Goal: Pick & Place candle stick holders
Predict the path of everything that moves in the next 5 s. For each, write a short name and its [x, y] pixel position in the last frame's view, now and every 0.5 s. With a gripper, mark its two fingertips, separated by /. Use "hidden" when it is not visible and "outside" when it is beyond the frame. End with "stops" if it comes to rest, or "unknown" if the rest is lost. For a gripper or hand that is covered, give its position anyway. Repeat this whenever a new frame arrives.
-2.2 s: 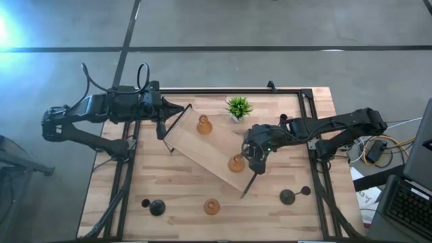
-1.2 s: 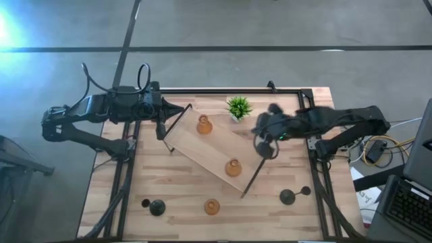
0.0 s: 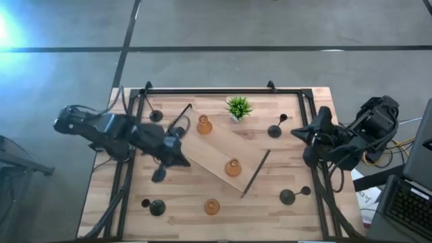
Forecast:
robot's left gripper: [189, 164]/[189, 164] [204, 184]/[201, 192] [210, 195]/[205, 207] [210, 203]/[204, 214] [214, 210]/[206, 219] [214, 211]/[205, 219] [215, 211]/[210, 216] [215, 210]/[214, 212] [218, 210]/[217, 212] [215, 208]/[214, 209] [213, 206]/[212, 207]
robot's right gripper: [293, 131]/[293, 131] [306, 118]/[306, 118] [314, 109]/[314, 109] [315, 106]/[315, 106] [316, 104]/[316, 104] stops

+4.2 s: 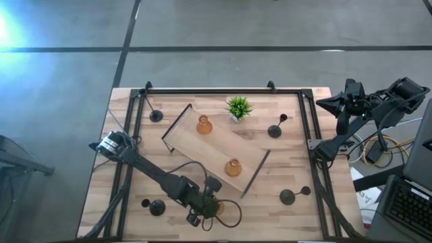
amber glass candle holder: [217, 208] [213, 205] [208, 202] [205, 200] hidden hidden [216, 144] stops
robot's left gripper: [218, 210]/[217, 211] [214, 208]/[214, 209] [209, 204]/[208, 205] [202, 188]/[202, 190] [203, 148]/[203, 149] [210, 139]/[210, 140] [216, 140]/[216, 141] [218, 140]/[217, 142] [220, 138]/[219, 143] [219, 139]/[217, 145] [219, 134]/[218, 140]

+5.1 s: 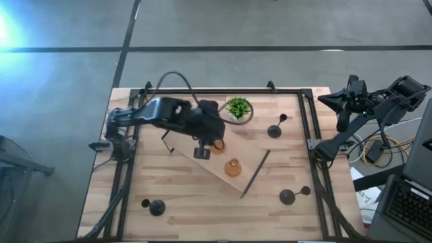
robot's left gripper: [219, 131]/[218, 137] [203, 110]/[204, 117] [169, 82]/[173, 87] [144, 81]/[149, 84] [143, 95]/[148, 97] [149, 108]/[153, 109] [143, 107]/[152, 109] [145, 106]/[154, 108] [148, 98]/[157, 100] [147, 95]/[156, 97] [148, 91]/[151, 92]
robot's right gripper: [318, 99]/[318, 99] [318, 99]/[318, 99] [318, 98]/[318, 98] [321, 90]/[321, 90] [323, 86]/[323, 86] [323, 86]/[323, 86] [324, 84]/[324, 84] [325, 83]/[325, 83] [326, 82]/[326, 82] [327, 80]/[327, 80] [328, 79]/[328, 79]

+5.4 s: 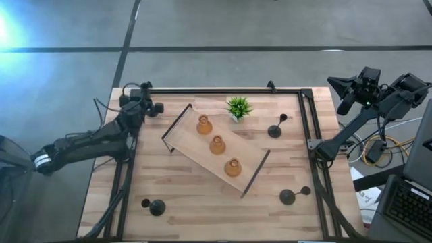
black metal candlestick holder: [148, 103] [142, 82] [159, 82] [179, 89] [191, 95] [193, 98] [193, 99] [193, 101] [193, 103] stops
robot's left gripper: [149, 86]/[150, 86] [136, 66]/[137, 67] [165, 68]/[165, 69] [186, 78]/[186, 79] [195, 80]/[195, 81] [197, 83]/[197, 84] [199, 86]/[199, 87] [196, 88]/[196, 88] [197, 89]/[197, 90] [196, 91]/[196, 92] [195, 94]/[195, 95]

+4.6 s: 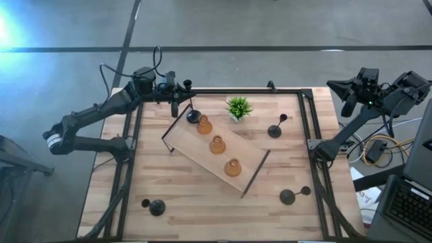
robot's left gripper: [196, 91]/[196, 92] [195, 94]/[195, 95] [195, 97]/[195, 98] [195, 94]/[195, 99] [191, 93]/[192, 103] [173, 101]/[175, 111] [149, 106]/[153, 114] [136, 95]/[142, 104] stops
robot's right gripper: [327, 83]/[327, 83] [327, 83]/[327, 83] [327, 83]/[327, 83] [327, 83]/[327, 83] [327, 83]/[327, 83] [327, 83]/[327, 83] [315, 95]/[315, 95] [293, 130]/[293, 130] [302, 155]/[302, 155] [318, 165]/[318, 165] [321, 181]/[320, 181]

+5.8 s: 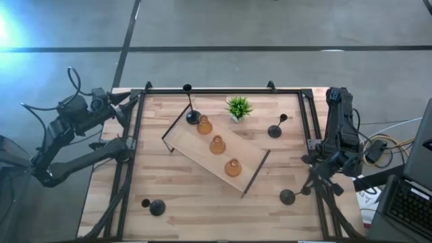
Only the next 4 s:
black metal candlestick holder: [294, 195] [294, 195] [294, 195] [294, 195] [299, 195] [301, 188] [279, 151] [256, 128] [249, 129]
robot's right gripper: [306, 190]/[305, 188] [303, 192]/[298, 186] [303, 198]/[299, 193] [300, 198]/[295, 192] [297, 199]/[297, 198] [307, 185]/[307, 185] [280, 135]/[280, 135] [254, 120]/[254, 120] [252, 120]/[252, 120]

